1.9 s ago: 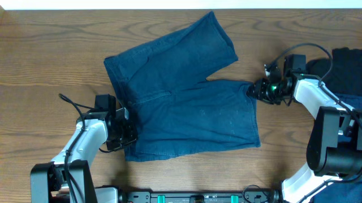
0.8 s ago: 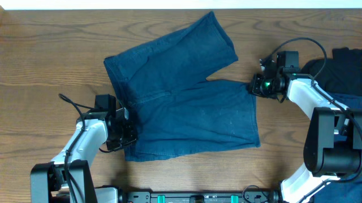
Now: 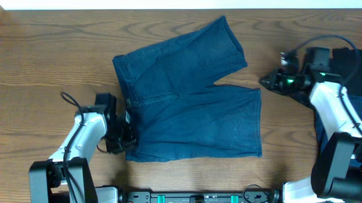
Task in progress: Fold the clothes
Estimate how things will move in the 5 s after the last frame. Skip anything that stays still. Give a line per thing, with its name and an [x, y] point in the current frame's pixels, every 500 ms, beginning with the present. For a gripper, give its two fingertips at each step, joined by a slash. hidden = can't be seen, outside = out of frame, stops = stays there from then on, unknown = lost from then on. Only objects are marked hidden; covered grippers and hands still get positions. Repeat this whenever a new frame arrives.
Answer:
dark blue shorts: [189, 99] [189, 99] [191, 100] [192, 100] [190, 100] [187, 100] [187, 103] [192, 105] [192, 105] [182, 116] [180, 117]
robot's left gripper: [136, 147]/[138, 147] [131, 107]/[133, 106] [123, 93]/[132, 91] [123, 79]/[134, 77] [126, 74]/[126, 74] [118, 72]/[118, 72] [93, 71]/[94, 70] [130, 106]/[135, 104] [142, 146]/[143, 146] [113, 150]/[113, 149] [117, 119]/[118, 118]
robot's right gripper: [259, 80]/[262, 82] [217, 97]/[217, 97] [224, 116]/[225, 116] [221, 81]/[231, 80] [225, 70]/[231, 71] [233, 70]/[235, 71] [238, 83]/[242, 84] [243, 71]/[256, 72] [244, 72]/[257, 74] [243, 65]/[256, 67] [237, 88]/[237, 88]

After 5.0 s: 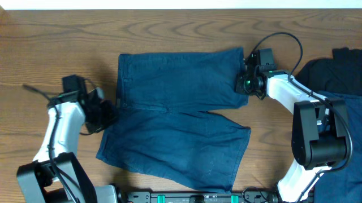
dark blue shorts: [180, 117] [182, 121] [183, 121] [183, 120] [183, 120] [183, 120] [184, 121] [186, 122] [189, 122] [194, 121] [191, 118]
robot's left gripper: [117, 119]/[118, 118] [136, 106]/[139, 106] [137, 109]/[139, 108] [137, 108]/[139, 108] [137, 108]/[139, 108] [137, 108]/[139, 108] [137, 108]/[140, 108] [137, 109]/[144, 108] [131, 109]/[145, 106] [131, 110]/[144, 108] [136, 114]/[138, 113]
robot's right gripper: [237, 88]/[237, 88] [244, 107]/[246, 107] [255, 56]/[266, 59] [251, 61]/[252, 62] [244, 76]/[250, 79] [244, 86]/[245, 86] [254, 83]/[254, 83] [256, 85]/[256, 85] [270, 93]/[271, 94] [268, 68]/[272, 70] [227, 77]/[227, 77]

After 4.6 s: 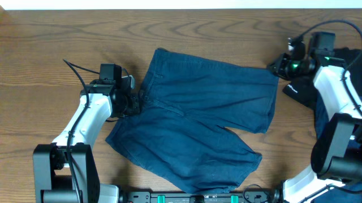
dark blue shorts: [195, 121] [190, 118] [185, 114] [181, 111] [181, 111] [181, 111] [184, 107] [187, 104] [189, 101] stops
robot's left gripper: [134, 109]/[141, 108] [136, 115]/[138, 114] [131, 110]/[142, 108] [119, 107]/[134, 105] [109, 130]/[133, 123] [111, 133]/[135, 125] [111, 132]/[135, 124] [112, 150]/[137, 140] [123, 160]/[137, 150] [134, 157]/[135, 156] [130, 149]/[133, 147]
robot's right gripper: [265, 67]/[267, 67] [221, 73]/[221, 73] [190, 53]/[190, 53] [223, 41]/[223, 41] [246, 98]/[252, 100] [243, 123]/[243, 123] [252, 100]/[253, 100] [269, 102]/[279, 109] [267, 118]/[278, 126] [265, 127]/[277, 135] [258, 151]/[268, 160]

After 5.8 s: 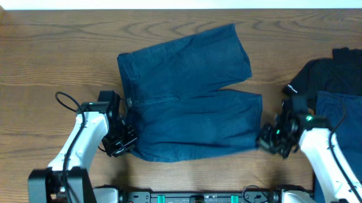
dark blue shorts: [189, 98] [182, 96] [184, 93] [187, 91] [181, 88] [175, 87] [174, 87] [174, 90] [185, 96] [192, 99] [192, 99]
robot's left gripper: [132, 151]/[135, 150] [134, 153]/[135, 153] [133, 154]/[134, 154] [129, 130]/[130, 130] [117, 112]/[118, 111] [91, 113]/[112, 101] [92, 122]/[115, 108] [91, 115]/[115, 101] [117, 109]/[134, 105] [135, 97]/[144, 97] [126, 78]/[133, 77]
robot's right gripper: [257, 144]/[257, 144] [269, 111]/[269, 111] [276, 82]/[276, 82] [240, 44]/[240, 44] [219, 36]/[219, 36] [218, 33]/[234, 43] [238, 65]/[249, 70] [218, 85]/[219, 85] [244, 114]/[253, 114] [253, 83]/[262, 84] [216, 86]/[216, 86]

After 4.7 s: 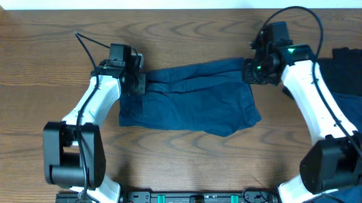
dark blue shorts: [192, 99] [192, 99] [192, 99] [191, 99] [188, 99] [188, 99] [193, 100] [202, 102] [203, 102] [202, 102] [206, 102]
robot's left gripper: [136, 85]/[143, 85] [122, 80]/[130, 79] [130, 89]/[142, 87] [147, 111]/[148, 111] [127, 112]/[128, 112] [113, 98]/[126, 96] [119, 102]/[128, 101] [121, 97]/[132, 95] [130, 84]/[138, 84] [123, 85]/[123, 85] [106, 87]/[110, 86]
robot's right gripper: [242, 77]/[244, 77] [207, 75]/[207, 75] [212, 67]/[215, 67] [218, 110]/[222, 111] [232, 116]/[241, 119] [249, 109]/[261, 113] [248, 119]/[248, 119] [268, 117]/[268, 117] [269, 116]/[269, 116] [269, 116]/[269, 116] [269, 115]/[276, 118]

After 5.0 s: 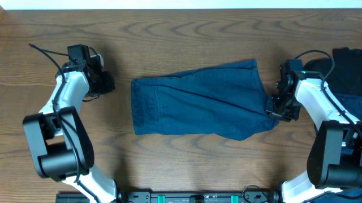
dark blue shorts: [206, 102] [206, 102] [207, 103] [206, 103] [205, 103] [204, 100] [202, 101] [199, 103] [198, 103] [202, 106] [209, 110]
robot's left gripper: [106, 87]/[110, 86] [129, 90]/[135, 89] [147, 124]/[154, 123] [143, 128]/[151, 127] [142, 128]/[150, 127] [141, 129]/[149, 128] [140, 130]/[148, 129] [144, 115]/[151, 114] [156, 98]/[161, 99] [130, 93]/[137, 92] [120, 113]/[141, 105]
robot's right gripper: [269, 115]/[276, 118] [273, 69]/[276, 70] [227, 82]/[227, 82] [246, 57]/[246, 57] [239, 65]/[244, 67] [243, 49]/[243, 49] [246, 46]/[253, 52] [243, 83]/[244, 84] [222, 119]/[223, 119] [233, 131]/[233, 132] [235, 101]/[237, 101]

